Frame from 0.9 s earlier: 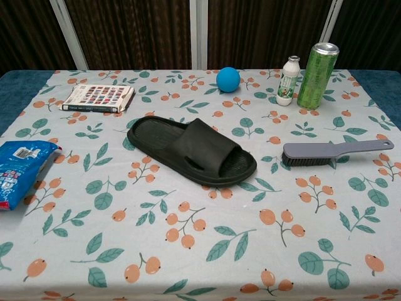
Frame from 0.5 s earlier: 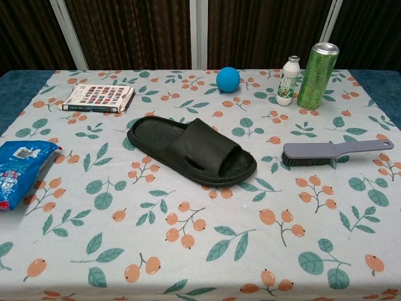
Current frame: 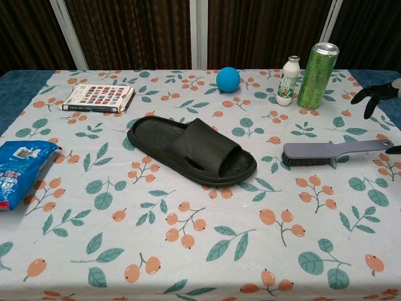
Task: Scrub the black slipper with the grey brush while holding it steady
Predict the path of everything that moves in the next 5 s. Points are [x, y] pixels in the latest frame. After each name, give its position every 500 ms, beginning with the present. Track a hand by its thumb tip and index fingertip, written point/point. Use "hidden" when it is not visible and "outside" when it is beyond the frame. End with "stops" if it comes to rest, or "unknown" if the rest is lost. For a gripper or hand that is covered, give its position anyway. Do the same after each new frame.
grey brush: [332, 151] [332, 151] [332, 151] [329, 148] [331, 127] [324, 84] [305, 54] [296, 70] [264, 100] [240, 121] [244, 119]
left robot hand: outside outside outside outside outside outside [109, 124]/[149, 77] [133, 147]/[174, 110] [136, 150]/[174, 122] stops
right robot hand: [386, 152]/[352, 102] [358, 164]/[343, 143] [355, 167]/[343, 147] [342, 161]/[337, 146] [340, 138]/[340, 124] [334, 95]/[338, 81] [316, 69]/[322, 52] [308, 86]/[314, 67] [276, 111]/[279, 94] [254, 129]/[251, 113] [259, 126]/[258, 110]

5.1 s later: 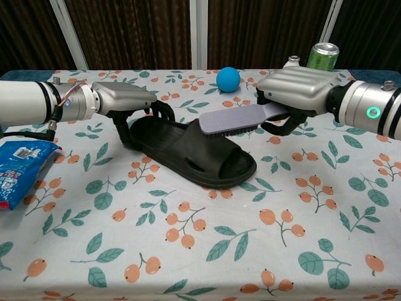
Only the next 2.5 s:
grey brush: [246, 117] [231, 142] [230, 109] [234, 145] [299, 116] [314, 152]
left robot hand: [136, 149]/[174, 122] [133, 149]/[171, 122] [133, 149]/[170, 121] [130, 148]/[168, 120] [128, 138]/[172, 100] [84, 92]/[112, 38]
right robot hand: [261, 125]/[261, 108] [246, 151]/[240, 135] [245, 121]/[243, 102] [251, 156]/[243, 137] [311, 132]/[313, 110] [340, 161]/[326, 139]

